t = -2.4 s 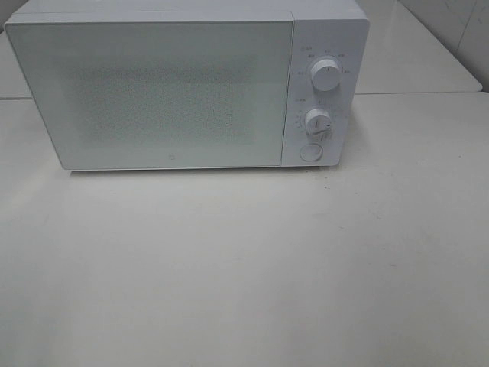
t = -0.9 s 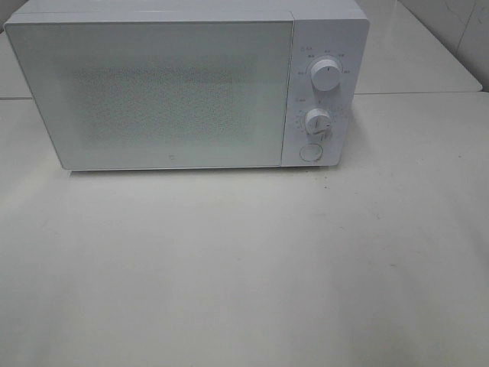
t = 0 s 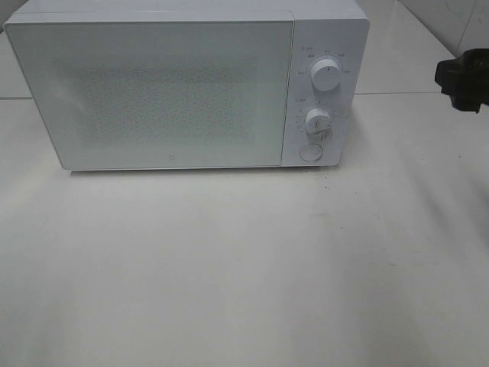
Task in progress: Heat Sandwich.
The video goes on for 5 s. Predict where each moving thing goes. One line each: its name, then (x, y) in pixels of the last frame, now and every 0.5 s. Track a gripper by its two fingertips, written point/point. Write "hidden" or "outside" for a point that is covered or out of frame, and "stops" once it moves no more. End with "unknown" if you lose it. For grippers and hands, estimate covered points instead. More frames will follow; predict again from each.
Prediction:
black robot gripper: (442, 72)/(445, 67) (401, 107)/(405, 101) (357, 135)/(362, 130) (330, 158)/(336, 155) (322, 160)/(327, 158) (337, 160)/(340, 156) (346, 162)/(347, 157) (340, 166)/(341, 161) (325, 165)/(326, 161) (314, 160)/(315, 155) (309, 156)/(309, 151)

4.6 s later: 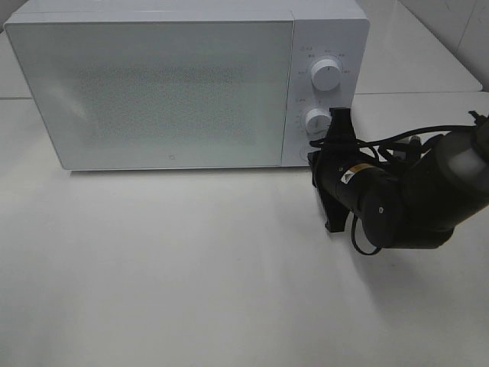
white microwave door: (159, 95) (159, 95) (159, 95) (153, 113) (124, 151) (86, 179) stops
black robot gripper: (312, 158)/(313, 154) (308, 155)/(309, 151) (309, 155)/(310, 151) (309, 154)/(309, 149) (308, 153)/(309, 148) (308, 153)/(309, 148) (308, 154)/(309, 149) (319, 154)/(319, 150) (326, 174)/(326, 169) (329, 201)/(329, 197) (318, 221)/(319, 216)

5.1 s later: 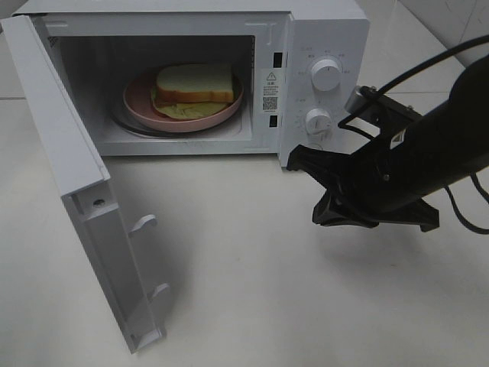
black robot gripper: (314, 222)/(316, 218) (321, 220)/(318, 212) (333, 233)/(325, 220) (339, 243)/(329, 200) (345, 252)/(334, 180) (339, 244)/(327, 157) (314, 211)/(304, 128) (275, 182)/(269, 105) (248, 164)/(245, 93) (227, 151)/(226, 85) (214, 144)/(214, 80)

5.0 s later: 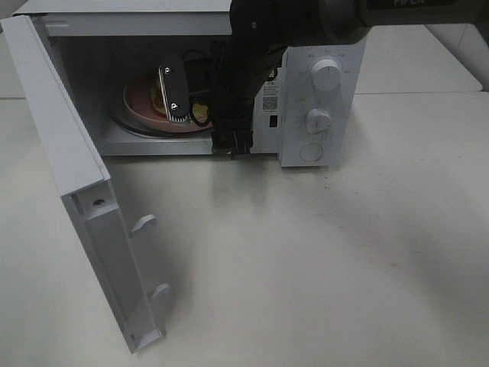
pink plate: (183, 101) (183, 101) (183, 101) (189, 93) (189, 92) (189, 93) (187, 97) (181, 95) (177, 106) (186, 114) (213, 128)
sandwich: (193, 90) (193, 90) (193, 90) (197, 86) (198, 85) (198, 86) (196, 92) (190, 89) (187, 99) (196, 107) (223, 119)
black robot gripper: (214, 144)/(214, 80) (196, 140)/(199, 79) (194, 141)/(197, 87) (199, 125)/(199, 116) (199, 125)/(200, 117) (200, 125)/(201, 118) (208, 129)/(207, 121) (213, 127)/(211, 119) (220, 137)/(217, 129) (236, 146)/(233, 138) (271, 160)/(267, 153)

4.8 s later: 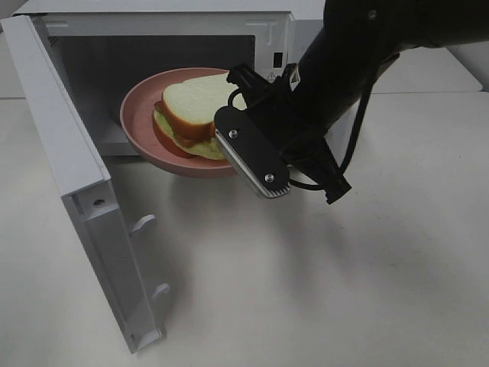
pink plate: (196, 122) (240, 135) (284, 148) (344, 173) (405, 181) (451, 176) (486, 162) (485, 192) (485, 193) hidden hidden
sandwich: (206, 115) (250, 126) (294, 138) (353, 162) (415, 172) hidden hidden hidden hidden hidden hidden
black robot gripper: (251, 154)/(247, 147) (301, 169)/(297, 161) (351, 183)/(347, 176) (391, 206)/(387, 198) outside outside outside (487, 223)/(487, 216) (487, 218)/(487, 210) (487, 204)/(487, 197) (487, 209)/(487, 201)

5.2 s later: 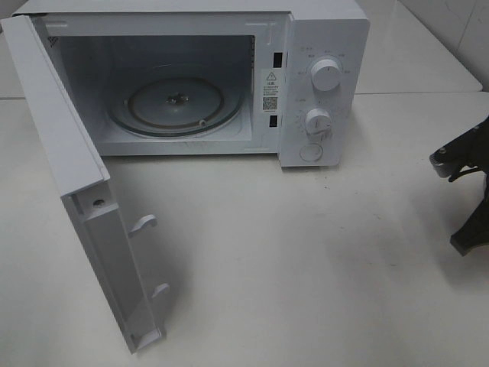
black robot gripper: (487, 211)/(487, 203) (484, 220)/(483, 213) (480, 223)/(478, 216) (476, 233)/(482, 209) (469, 249)/(485, 200) (467, 244)/(487, 199) outside outside outside outside outside

